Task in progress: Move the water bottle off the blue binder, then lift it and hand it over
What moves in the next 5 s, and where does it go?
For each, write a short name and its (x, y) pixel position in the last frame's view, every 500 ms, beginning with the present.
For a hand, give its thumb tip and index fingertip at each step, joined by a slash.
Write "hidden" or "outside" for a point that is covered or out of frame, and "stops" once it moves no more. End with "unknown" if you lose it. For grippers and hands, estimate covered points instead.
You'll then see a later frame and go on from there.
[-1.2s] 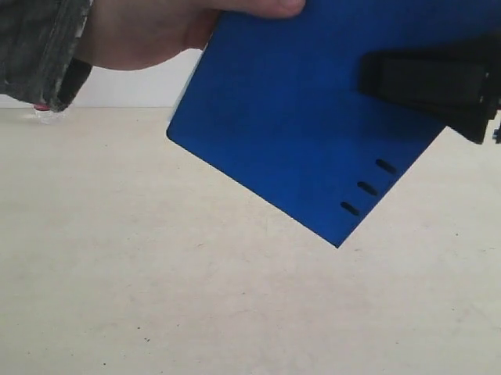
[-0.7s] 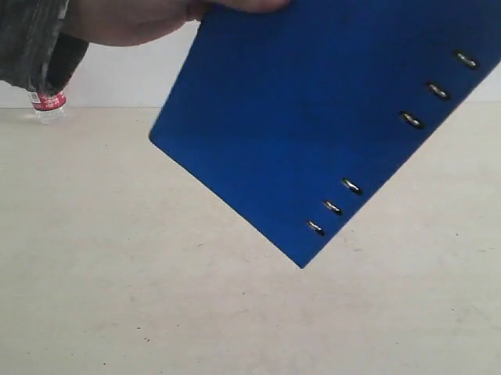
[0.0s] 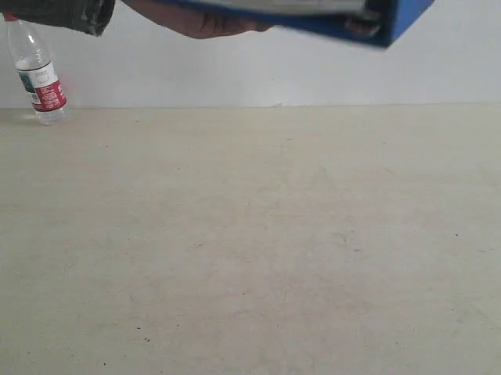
blue binder: (319, 14) (292, 15) (259, 46) (223, 87) (204, 106) (205, 115) (220, 141) (234, 167) (229, 165) (221, 140) (223, 140)
hand: (270, 0)/(269, 26) (241, 0)/(241, 33) (213, 21)/(208, 62) (185, 49)/(174, 99) (172, 55)/(155, 114) (179, 57)/(157, 118) (196, 86)/(174, 141) (213, 116)/(191, 163) (203, 109)/(184, 160) (177, 90)/(171, 140) (172, 93)/(171, 140)

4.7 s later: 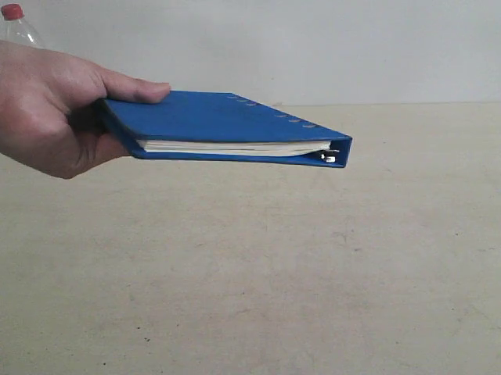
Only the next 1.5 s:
blue binder: (222, 130) (224, 148) (230, 160) (235, 138)
hand: (169, 88)/(172, 133) (175, 97)/(169, 147) (178, 113)/(180, 158) (168, 102)/(186, 154)

